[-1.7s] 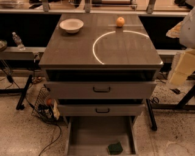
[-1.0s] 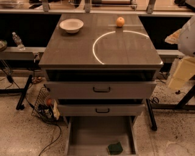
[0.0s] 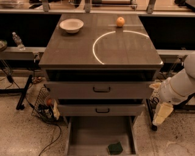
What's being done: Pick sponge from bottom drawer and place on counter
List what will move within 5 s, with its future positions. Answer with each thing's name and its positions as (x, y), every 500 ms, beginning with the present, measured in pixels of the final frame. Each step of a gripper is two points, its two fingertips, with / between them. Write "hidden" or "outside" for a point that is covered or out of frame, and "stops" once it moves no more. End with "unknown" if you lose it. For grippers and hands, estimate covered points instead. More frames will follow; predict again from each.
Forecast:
robot gripper: (150, 86)/(154, 124) (146, 89)/(150, 128) (135, 98)/(136, 134) (123, 106)/(121, 140) (117, 108)/(113, 141) (117, 110)/(112, 142) (117, 114)/(112, 145) (119, 119)/(114, 147) (122, 123)/(117, 148) (122, 124)/(117, 149) (120, 126)/(115, 150)

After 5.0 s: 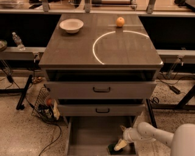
green and yellow sponge: (115, 148) (115, 148) (115, 148) (115, 148) (115, 148) (115, 148) (113, 146) (113, 144) (113, 141) (113, 138) (115, 135)
robot gripper: (120, 126)/(115, 150) (120, 127)/(115, 150) (119, 128)/(115, 151) (117, 129)/(115, 153) (115, 131)/(116, 154) (114, 135)/(115, 153) (112, 138)/(112, 151) (112, 137)/(112, 149) (112, 134)/(112, 147) (112, 132)/(111, 144) (114, 128)/(113, 142)

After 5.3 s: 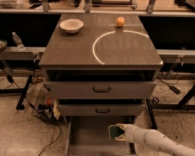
green and yellow sponge: (117, 132) (118, 133) (117, 129) (115, 124) (114, 122) (114, 113) (113, 88) (115, 57) (108, 42) (108, 40) (109, 33)
robot gripper: (116, 125)/(115, 139) (117, 125)/(116, 141) (116, 121)/(117, 138) (115, 116)/(116, 133) (115, 113)/(116, 130) (114, 104)/(116, 122) (114, 80)/(115, 97) (115, 48)/(115, 67) (107, 32)/(108, 53) (107, 30)/(108, 50) (108, 23)/(107, 42)

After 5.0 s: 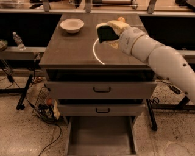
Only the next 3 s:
green and yellow sponge: (109, 33) (113, 35) (118, 37) (119, 41) (119, 41) (120, 41) (122, 42)
robot gripper: (108, 23)/(107, 42) (112, 26)/(111, 44) (116, 28)/(115, 45) (117, 31)/(118, 48) (116, 30)/(117, 48) (117, 23)/(117, 48) (120, 9)/(118, 50)

